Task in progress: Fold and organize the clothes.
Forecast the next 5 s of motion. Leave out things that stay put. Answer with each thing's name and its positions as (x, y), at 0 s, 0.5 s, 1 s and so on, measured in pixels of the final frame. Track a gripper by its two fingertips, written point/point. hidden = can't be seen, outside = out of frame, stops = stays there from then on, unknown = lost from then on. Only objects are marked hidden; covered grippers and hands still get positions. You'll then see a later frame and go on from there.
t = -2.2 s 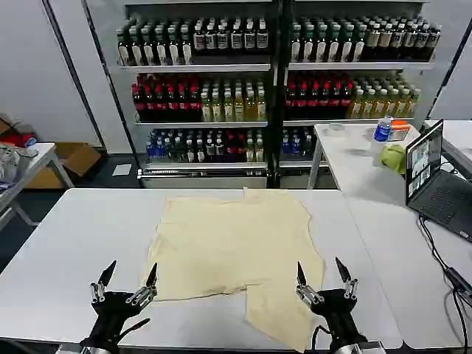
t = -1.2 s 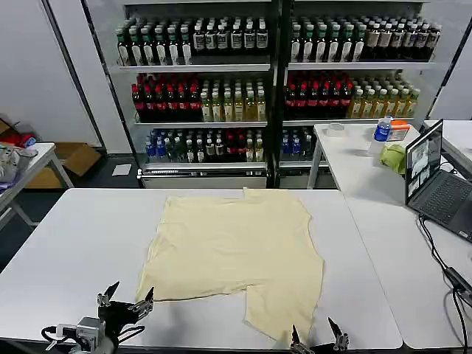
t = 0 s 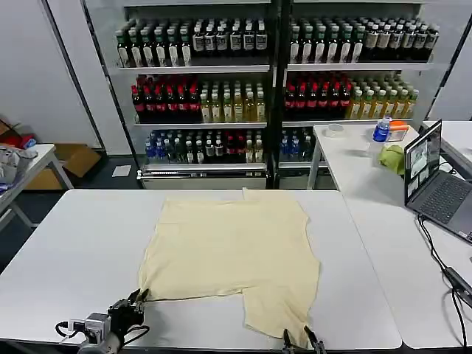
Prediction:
pale yellow T-shirt: (236, 255) (234, 257) (232, 254) (232, 247) (232, 241) (231, 236) stops
robot's left gripper: (144, 296)/(145, 296) (145, 299)/(146, 299) (142, 288)/(143, 288) (134, 272)/(135, 272) (140, 259)/(140, 259) (143, 250)/(144, 250) (150, 247)/(150, 247) (142, 245)/(165, 250) (140, 247)/(164, 251) (135, 252)/(159, 254) (146, 255)/(146, 255)
robot's right gripper: (297, 335)/(297, 335) (297, 326)/(297, 326) (305, 308)/(305, 308) (317, 284)/(317, 284) (313, 266)/(313, 266) (305, 243)/(305, 243) (295, 231)/(295, 231) (278, 241)/(301, 229) (287, 243)/(311, 233) (301, 260)/(325, 254) (305, 268)/(310, 267)

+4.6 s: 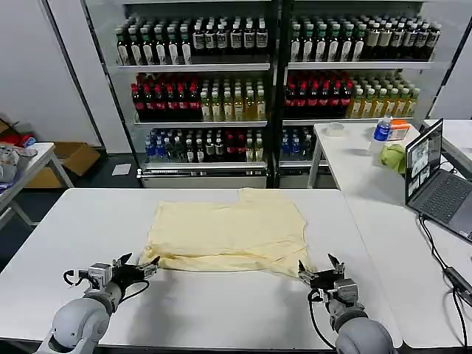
pale yellow T-shirt: (230, 234) (230, 234) (230, 235) (234, 240) (238, 258) (240, 271) (240, 276) stops
robot's left gripper: (135, 253)/(159, 255) (146, 256)/(147, 256) (148, 258)/(148, 258) (146, 262)/(147, 262) (147, 280)/(147, 280) (138, 301)/(145, 302) (122, 289)/(150, 295) (123, 261)/(149, 265) (130, 238)/(154, 241) (144, 230)/(167, 233) (149, 232)/(171, 234)
robot's right gripper: (300, 263)/(325, 257) (306, 269)/(306, 269) (304, 272)/(304, 272) (311, 276)/(311, 276) (322, 294)/(322, 294) (315, 315)/(342, 304) (322, 293)/(351, 283) (311, 253)/(338, 246) (293, 223)/(316, 217) (280, 217)/(302, 212) (276, 215)/(297, 210)

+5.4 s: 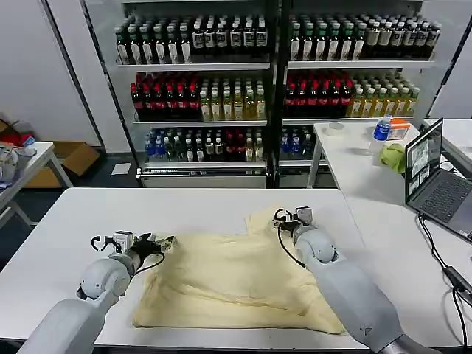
pale yellow T-shirt: (240, 277) (240, 275) (240, 274) (240, 273) (240, 274) (240, 280) (240, 288) stops
robot's left gripper: (162, 233)/(164, 234) (165, 237)/(166, 237) (165, 237)/(165, 237) (163, 233)/(163, 233) (159, 233)/(160, 234) (158, 242)/(158, 242) (159, 259)/(159, 259) (149, 267)/(172, 273) (144, 267)/(169, 271) (142, 277)/(167, 274) (159, 282)/(160, 282)
robot's right gripper: (278, 218)/(295, 215) (285, 219)/(285, 219) (287, 219)/(287, 219) (288, 213)/(288, 213) (298, 214)/(298, 214) (306, 232)/(306, 232) (314, 259)/(314, 259) (303, 276)/(328, 271) (307, 280)/(334, 275) (312, 281)/(340, 277) (315, 281)/(344, 277)

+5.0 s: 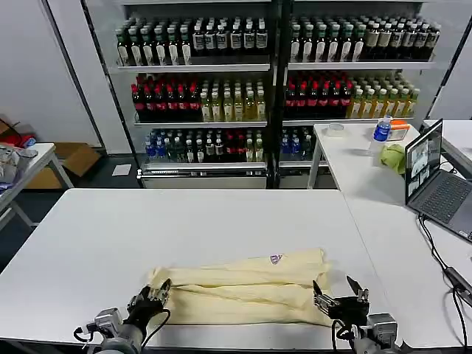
pale yellow T-shirt: (239, 291) (218, 289) (197, 286) (168, 281) (183, 281) (192, 282) (195, 283) stops
robot's left gripper: (159, 282)/(160, 282) (157, 280)/(157, 280) (128, 268)/(128, 268) (75, 249)/(75, 249) (131, 238)/(131, 238) (186, 248)/(186, 247) (207, 262)/(226, 252) (209, 260)/(225, 248) (159, 268)/(175, 254) (131, 272)/(149, 260) (151, 272)/(167, 262)
robot's right gripper: (315, 281)/(344, 277) (317, 279)/(346, 275) (318, 275)/(347, 271) (314, 274)/(343, 270) (312, 275)/(341, 271) (312, 275)/(340, 270) (312, 275)/(340, 270) (311, 276)/(339, 271) (307, 275)/(335, 270) (308, 275)/(337, 270) (313, 274)/(341, 269)

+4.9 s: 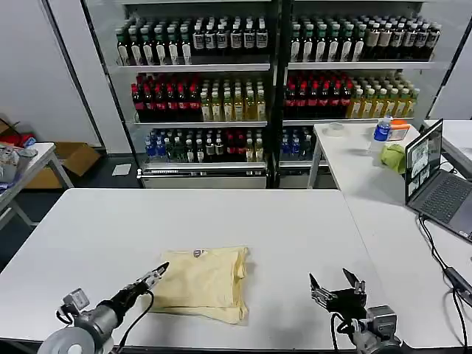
pale yellow T-shirt: (198, 284) (202, 284) (205, 284) (203, 283) (164, 276) (113, 268) (123, 269) (133, 270) (150, 269) (166, 267) (182, 266)
robot's left gripper: (147, 272)/(164, 262) (166, 270)/(181, 261) (173, 265)/(173, 265) (171, 264)/(171, 264) (156, 259)/(156, 259) (47, 227)/(47, 227) (82, 233)/(83, 233) (172, 265)/(172, 265) (209, 256)/(210, 256) (218, 250)/(244, 253) (168, 246)/(194, 245)
robot's right gripper: (312, 274)/(340, 269) (315, 272)/(343, 267) (316, 272)/(345, 266) (317, 271)/(346, 265) (317, 269)/(346, 263) (314, 264)/(342, 259) (317, 267)/(345, 262) (319, 270)/(348, 264) (320, 268)/(349, 263) (314, 265)/(343, 261) (284, 255)/(310, 254)

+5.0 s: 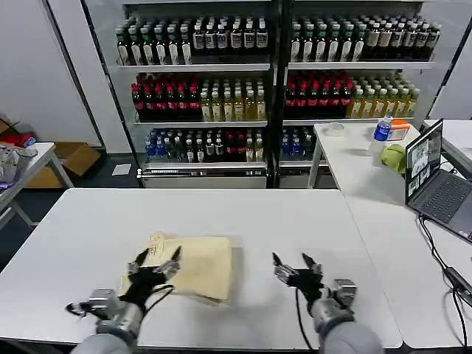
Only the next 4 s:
pale yellow T-shirt: (182, 266) (182, 266) (182, 266) (185, 264) (204, 255) (222, 245) (227, 241) stops
robot's left gripper: (168, 246)/(194, 245) (117, 249)/(145, 245) (103, 251)/(132, 245) (102, 251)/(131, 245) (105, 252)/(134, 246) (108, 253)/(137, 247) (112, 252)/(141, 246) (118, 251)/(146, 246) (122, 251)/(150, 248)
robot's right gripper: (284, 255)/(310, 254) (232, 250)/(254, 252) (219, 246)/(219, 247) (220, 244)/(220, 244) (239, 238)/(239, 238) (258, 226)/(258, 226) (255, 214)/(277, 211) (280, 222)/(305, 217) (305, 241)/(334, 238)

